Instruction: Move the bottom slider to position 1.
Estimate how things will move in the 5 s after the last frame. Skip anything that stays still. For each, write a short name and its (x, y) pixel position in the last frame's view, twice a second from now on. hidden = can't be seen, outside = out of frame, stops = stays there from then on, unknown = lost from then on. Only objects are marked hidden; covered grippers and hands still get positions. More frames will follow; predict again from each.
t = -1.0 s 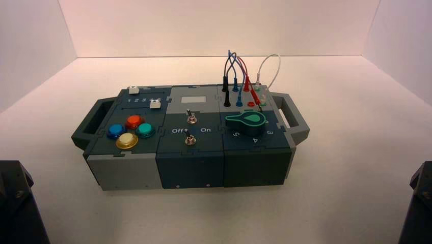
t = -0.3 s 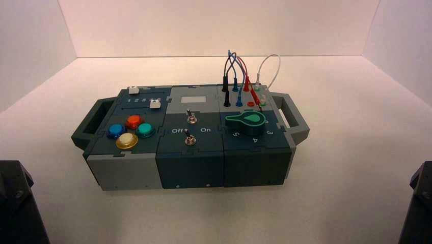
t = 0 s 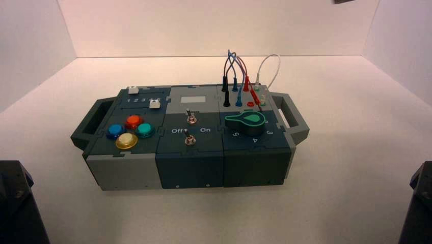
white slider knob: (155, 104) (155, 104) (155, 104) (155, 104) (155, 104) (155, 104) (154, 104) (153, 104) (152, 104) (150, 104) (146, 104)
robot's left gripper: outside (71, 27) (71, 37) (70, 43) (71, 45) stops
robot's right gripper: outside (293, 8) (224, 40) (188, 77) (174, 89) (168, 94) (165, 97) (167, 99) (165, 95) (161, 95) (156, 97)

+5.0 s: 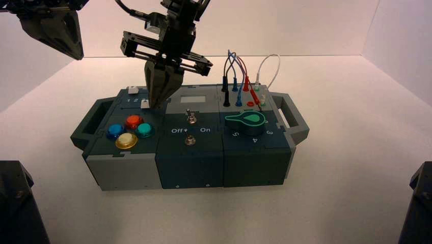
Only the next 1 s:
white slider knob: (146, 104) (139, 104) (129, 104)
robot's right gripper: (156, 97) (151, 96) (138, 96)

